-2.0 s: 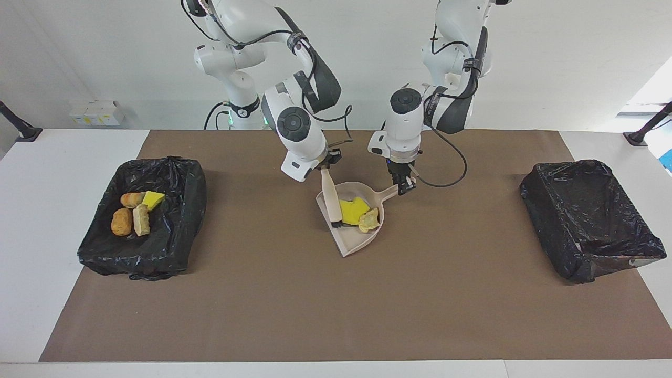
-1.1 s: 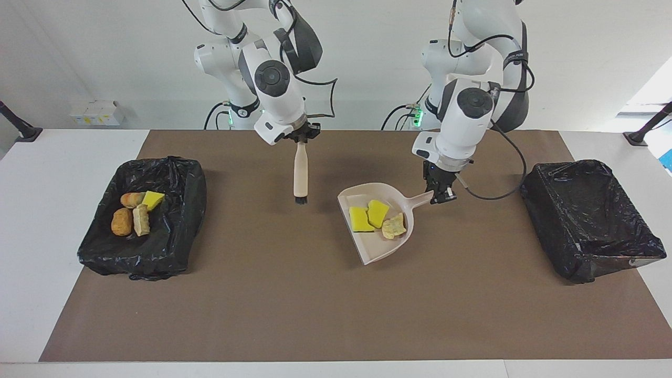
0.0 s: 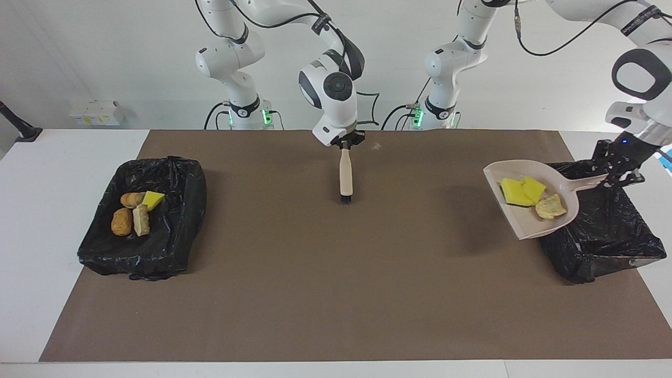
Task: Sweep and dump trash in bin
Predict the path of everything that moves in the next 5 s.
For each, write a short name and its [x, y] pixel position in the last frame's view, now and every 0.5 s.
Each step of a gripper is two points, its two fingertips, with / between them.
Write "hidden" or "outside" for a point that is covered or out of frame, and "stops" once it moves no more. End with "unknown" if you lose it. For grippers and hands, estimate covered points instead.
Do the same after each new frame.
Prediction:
beige dustpan: [534, 197] [593, 187] [629, 192] [655, 186] [668, 182] [600, 205] [527, 228] [470, 242] [404, 241] [353, 242] [342, 249]
yellow sponge piece: [514, 192] [571, 183] [582, 197] [578, 200] [576, 202] hidden [576, 202] stops
yellow sponge piece: [532, 189] [591, 178] [609, 187] [603, 201] [602, 206] hidden [602, 206] stops
piece of pastry: [550, 207] [609, 194] [620, 203] [584, 218] [572, 223] hidden [572, 223] stops
robot's left gripper: [593, 179]/[600, 188] [661, 161]/[669, 170] outside outside outside [658, 166]/[668, 175] [566, 181]/[577, 189] [494, 190]/[505, 194] [415, 189]/[425, 192] [353, 191]/[363, 192] [328, 207]/[339, 206]
robot's right gripper: [341, 147]/[348, 147] [343, 150]/[350, 150] [334, 155]/[359, 153] [299, 179]/[328, 180] [236, 185]/[270, 187] [189, 148]/[225, 154] [156, 126]/[193, 131] [155, 127]/[192, 130] [151, 127]/[188, 131] stops

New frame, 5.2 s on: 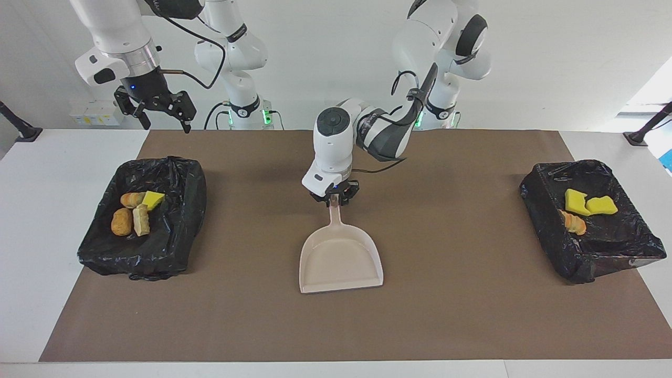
robot's left gripper: [328, 207]/[343, 205] [363, 208]/[394, 203] [436, 217]/[470, 216] [490, 195]/[527, 196] [514, 160]/[552, 161] [511, 145]/[548, 145] [512, 131]/[551, 133] [512, 131]/[550, 133] [514, 131]/[552, 133] stops

